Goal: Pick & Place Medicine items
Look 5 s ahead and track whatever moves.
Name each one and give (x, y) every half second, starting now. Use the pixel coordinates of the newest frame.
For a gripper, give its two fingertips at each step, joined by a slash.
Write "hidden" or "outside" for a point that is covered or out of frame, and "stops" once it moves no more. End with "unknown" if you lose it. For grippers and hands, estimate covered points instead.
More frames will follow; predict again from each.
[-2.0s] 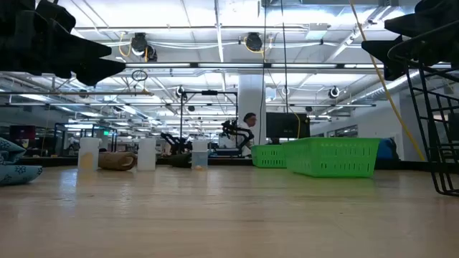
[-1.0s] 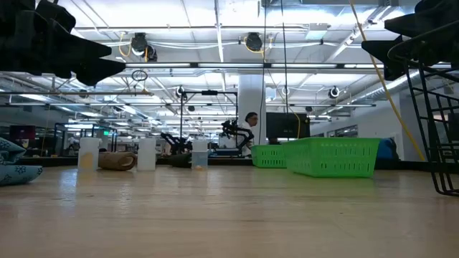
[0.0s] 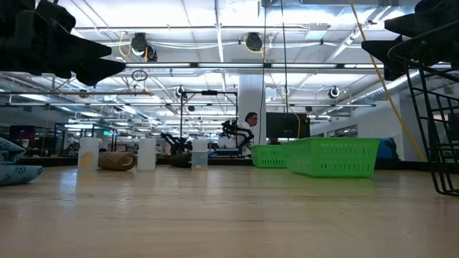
robot's left gripper: (127, 65)/(110, 50) (127, 66)/(110, 51) (127, 65)/(110, 50) (127, 65)/(110, 50) (127, 65)/(110, 50) (127, 65)/(110, 50) (127, 65)/(110, 50) (127, 62)/(111, 47) (125, 38)/(107, 0) (126, 44)/(111, 4) (109, 53)/(87, 4)

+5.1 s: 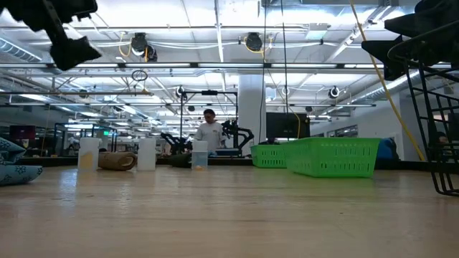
blue patterned cloth: (13, 164) (13, 164) (13, 164) (22, 162) (25, 161) (59, 164) (88, 151) (103, 143) (108, 160) (110, 162) (113, 163)
robot's left gripper: (97, 59)/(77, 10) outside outside outside outside outside (58, 151)/(58, 151) (82, 82)/(82, 82) (69, 177)/(79, 169) (63, 130)/(88, 107) (13, 175)/(45, 159)

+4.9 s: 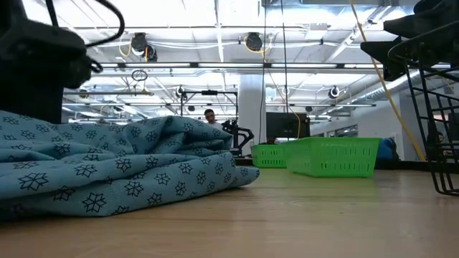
blue patterned cloth: (111, 163) (119, 166) (123, 169) (133, 176) (131, 151) (176, 52) (229, 8) (212, 18) (191, 28) (237, 13) hidden
robot's left gripper: (20, 163)/(49, 146) (4, 186)/(34, 156) outside/(24, 166) outside (104, 105)/(105, 103) outside outside outside outside outside outside
robot's right gripper: (385, 35)/(365, 53) (385, 34)/(366, 53) (385, 34)/(365, 53) (385, 34)/(365, 53) (385, 34)/(366, 53) (385, 34)/(366, 53) (384, 18)/(365, 40) (380, 1)/(363, 29) outside/(331, 32) outside/(274, 29) outside

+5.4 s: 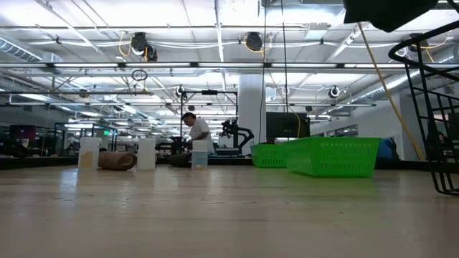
blue patterned cloth: hidden (197, 10) (184, 24) (194, 30) (243, 14) (329, 12) (415, 11) hidden hidden (444, 55) (439, 54)

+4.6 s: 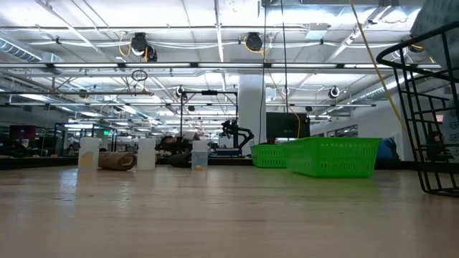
blue patterned cloth: (443, 56) (437, 54) (442, 56) (444, 72) (444, 79) (443, 79) (443, 79) (440, 79) (439, 79) (445, 99) (449, 115)
robot's right gripper: outside outside outside outside outside outside outside outside (426, 16)/(399, 35) outside outside

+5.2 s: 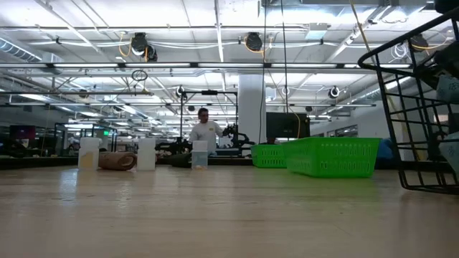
robot's left gripper: outside outside outside outside outside (142, 33)/(142, 30) (146, 31)/(146, 28) (143, 36)/(144, 34) (109, 84)/(114, 82) (90, 120)/(99, 120) (88, 122)/(98, 126)
robot's right gripper: outside outside outside outside outside/(379, 6) (366, 17)/(360, 30) (358, 31)/(356, 40) (355, 46)/(353, 53) (355, 47)/(353, 54) (355, 48)/(352, 56) (354, 53)/(352, 60)

